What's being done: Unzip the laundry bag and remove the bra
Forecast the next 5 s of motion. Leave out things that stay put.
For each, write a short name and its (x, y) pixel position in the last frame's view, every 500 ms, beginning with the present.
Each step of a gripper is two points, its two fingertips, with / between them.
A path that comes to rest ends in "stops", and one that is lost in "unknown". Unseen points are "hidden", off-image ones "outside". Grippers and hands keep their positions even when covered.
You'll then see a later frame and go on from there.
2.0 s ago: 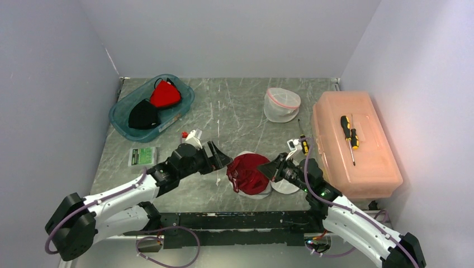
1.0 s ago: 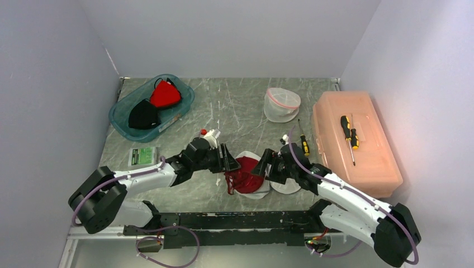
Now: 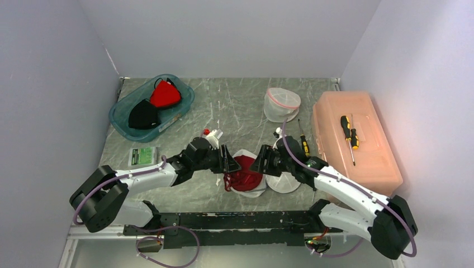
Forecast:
dark red bra: (243, 174) (241, 174) (240, 173) (242, 165) (243, 164) (243, 176) (241, 185) (239, 185) (239, 182) (240, 175) (240, 179)
robot's left gripper: (235, 168)/(241, 167) (235, 167)/(241, 167) (232, 165)/(238, 165) (220, 136)/(233, 141) (220, 141)/(229, 144) (231, 146)/(231, 148) (233, 149)/(226, 151) (231, 152)/(222, 157) (235, 165)/(234, 167) (239, 162)/(239, 162) (242, 167)/(242, 167)
robot's right gripper: (249, 168)/(260, 171) (249, 172)/(256, 174) (252, 170)/(253, 170) (256, 159)/(256, 158) (257, 159)/(257, 158) (259, 163)/(259, 162) (255, 169)/(255, 169) (252, 169)/(252, 168) (250, 167)/(250, 166) (254, 163)/(254, 163) (255, 170)/(264, 166)

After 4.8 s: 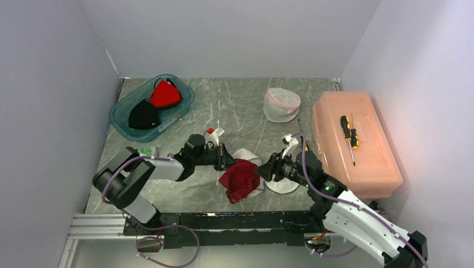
dark red bra: (240, 180) (239, 178) (240, 176) (242, 174) (242, 175) (241, 179) (241, 185) (239, 184) (221, 144) (173, 102) (144, 92)
robot's left gripper: (242, 167)/(242, 167) (241, 165)/(241, 165) (241, 164)/(241, 164) (221, 154)/(230, 156) (226, 149)/(237, 158) (235, 145)/(243, 159) (244, 159)/(249, 171) (246, 166)/(246, 166) (226, 134)/(226, 134) (160, 87)/(160, 87) (124, 92)/(124, 92)
robot's right gripper: (255, 169)/(262, 166) (251, 170)/(264, 167) (250, 168)/(250, 168) (252, 163)/(252, 163) (247, 163)/(248, 163) (247, 167)/(247, 166) (245, 171)/(245, 170) (246, 172)/(247, 171) (253, 155)/(266, 138) (253, 162)/(268, 153) (254, 166)/(266, 157)

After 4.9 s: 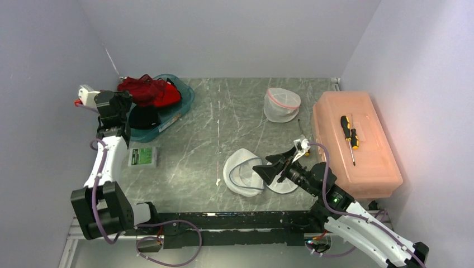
dark red bra: (145, 90) (139, 103) (144, 113) (146, 116) (147, 117) (147, 118) stops
robot's left gripper: (125, 91)/(125, 91) (124, 102)/(124, 102) (129, 114)/(129, 114) (127, 123)/(130, 114) (118, 116)/(123, 105) (139, 121)/(139, 121) (137, 129)/(137, 129) (155, 110)/(168, 100) (221, 159)/(233, 160) (229, 169)/(238, 171) (223, 166)/(223, 166)
robot's right gripper: (253, 166)/(265, 157) (257, 168)/(268, 158) (257, 169)/(269, 159) (256, 169)/(268, 160) (255, 169)/(267, 160) (256, 170)/(269, 160) (259, 169)/(273, 160) (262, 160)/(279, 154) (261, 162)/(279, 161) (264, 166)/(280, 166) (265, 165)/(281, 167)

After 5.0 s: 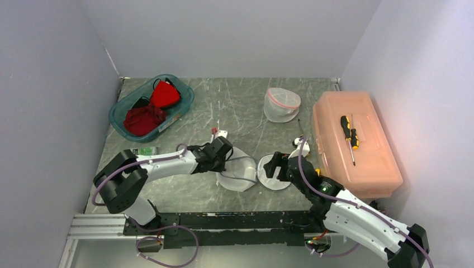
white mesh laundry bag with grey-blue zipper: (253, 170) (245, 169) (243, 168) (241, 168) (238, 149) (242, 140) (241, 146) (240, 152) stops
robot's left gripper: (221, 166)/(221, 166) (213, 163)/(213, 163) (208, 166)/(208, 166) (208, 166)/(208, 166) (216, 145)/(216, 145) (214, 139)/(214, 139) (214, 146)/(214, 146) (209, 141)/(225, 140) (226, 136)/(240, 130) (240, 136)/(250, 130) (246, 133)/(246, 133)
robot's right gripper: (265, 165)/(282, 167) (276, 163)/(291, 169) (277, 167)/(287, 172) (278, 166)/(278, 166) (274, 130)/(274, 130) (275, 120)/(275, 120) (268, 131)/(268, 131) (259, 135)/(259, 135) (251, 142)/(251, 142) (247, 141)/(247, 141) (239, 146)/(247, 142)

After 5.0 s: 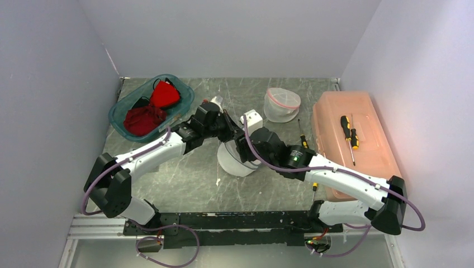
white mesh laundry bag with grey-blue zipper: (239, 155) (237, 153) (235, 156) (231, 157) (229, 157) (231, 154) (230, 152) (227, 151) (226, 152) (236, 158) (236, 160)
robot's left gripper: (245, 133)/(245, 133) (230, 139)/(230, 139) (226, 145)/(226, 145) (226, 145)/(226, 145) (225, 144)/(225, 144) (219, 148)/(219, 148) (214, 147)/(214, 147) (210, 149)/(210, 149) (208, 150)/(208, 150) (225, 160)/(225, 160) (218, 157)/(218, 157)
robot's right gripper: (237, 148)/(249, 141) (250, 141)/(267, 137) (251, 154)/(263, 157) (246, 156)/(251, 159) (244, 158)/(247, 160) (251, 153)/(251, 153) (249, 150)/(249, 150) (245, 150)/(245, 150) (241, 150)/(242, 150) (257, 158)/(257, 158) (252, 157)/(252, 157)

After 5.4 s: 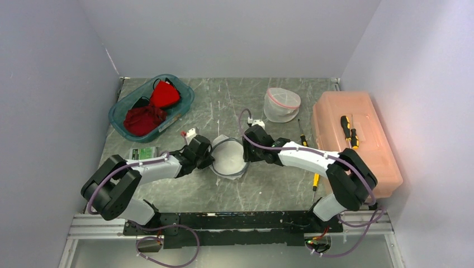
white mesh laundry bag with grey-blue zipper: (229, 157) (226, 155) (223, 152) (220, 151) (219, 151) (219, 151) (219, 150) (219, 150) (219, 150) (215, 151) (209, 150)
robot's left gripper: (213, 159)/(213, 159) (210, 156)/(210, 156) (205, 157)/(209, 155) (216, 147)/(217, 146) (207, 151)/(207, 151) (207, 150)/(207, 150) (195, 150)/(207, 143) (196, 166)/(210, 155) (200, 163)/(209, 157) (199, 158)/(199, 158) (193, 157)/(193, 156)
robot's right gripper: (244, 156)/(252, 156) (232, 151)/(235, 150) (227, 159)/(229, 159) (226, 158)/(228, 158) (225, 158)/(229, 157) (223, 157)/(230, 156) (230, 147)/(241, 145) (239, 160)/(250, 158) (241, 160)/(252, 158) (243, 160)/(254, 159) (238, 155)/(251, 155)

